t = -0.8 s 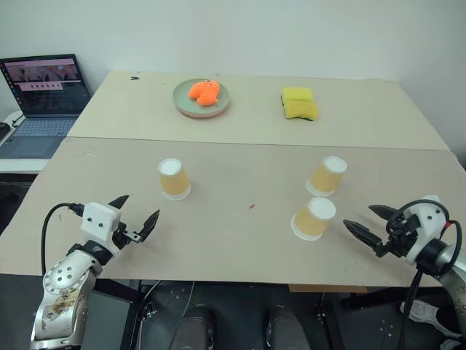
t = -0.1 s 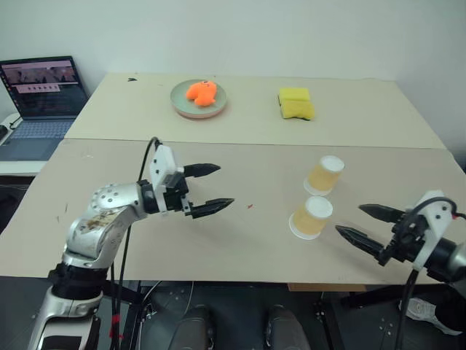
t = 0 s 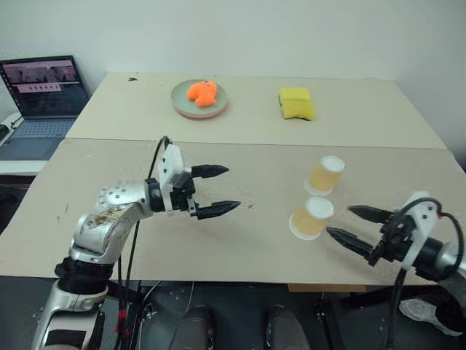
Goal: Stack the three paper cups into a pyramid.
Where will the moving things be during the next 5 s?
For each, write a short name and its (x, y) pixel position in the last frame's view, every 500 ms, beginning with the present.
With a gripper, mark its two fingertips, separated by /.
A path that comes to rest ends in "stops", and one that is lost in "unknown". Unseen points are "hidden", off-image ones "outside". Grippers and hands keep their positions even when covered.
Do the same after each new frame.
yellow paper cup: (312, 218) (312, 218) (294, 212) (249, 195) (229, 190) (226, 192) stops
yellow paper cup: (325, 176) (325, 176) (325, 176) (325, 176) (325, 176) (325, 176) (324, 175) (321, 172) (319, 170) (317, 170) (310, 164)
left gripper: (229, 170)/(241, 203) (223, 173)/(236, 204) (205, 176)/(221, 203) (179, 176)/(199, 197) (170, 176)/(193, 194) (189, 169)/(210, 190) (225, 158)/(241, 184) (238, 164)/(251, 193) (238, 165)/(250, 193) (229, 162)/(243, 187) (205, 164)/(221, 185)
right gripper: (347, 208)/(325, 228) (333, 201)/(311, 220) (303, 190)/(285, 210) (255, 174)/(241, 194) (233, 168)/(223, 190) (260, 163)/(249, 183) (330, 147)/(310, 163) (345, 157)/(321, 170) (345, 156)/(321, 167) (336, 152)/(313, 162) (325, 146)/(306, 156)

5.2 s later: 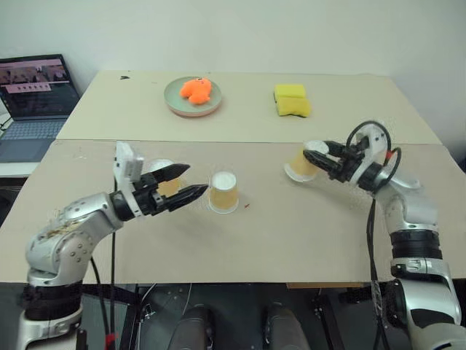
yellow paper cup: (306, 161) (261, 197) (255, 193) stops
yellow paper cup: (170, 179) (170, 179) (170, 179) (170, 179) (167, 180) (173, 179) (177, 178) (182, 176) (187, 160) (236, 145) (248, 157)
left gripper: (191, 166)/(208, 185) (184, 172)/(205, 192) (183, 167)/(204, 186) (183, 163)/(204, 180) (146, 155)/(172, 162) (148, 170)/(172, 176) (159, 169)/(183, 175) (166, 163)/(190, 168) (173, 146)/(198, 151) (224, 124)/(243, 141) (240, 135)/(255, 155)
right gripper: (320, 141)/(303, 151) (266, 173)/(257, 193) (259, 170)/(251, 191) (267, 169)/(259, 191) (293, 159)/(287, 182) (291, 154)/(282, 177) (301, 151)/(291, 174) (304, 152)/(293, 175) (304, 152)/(293, 175) (304, 186)/(296, 212) (305, 196)/(296, 222)

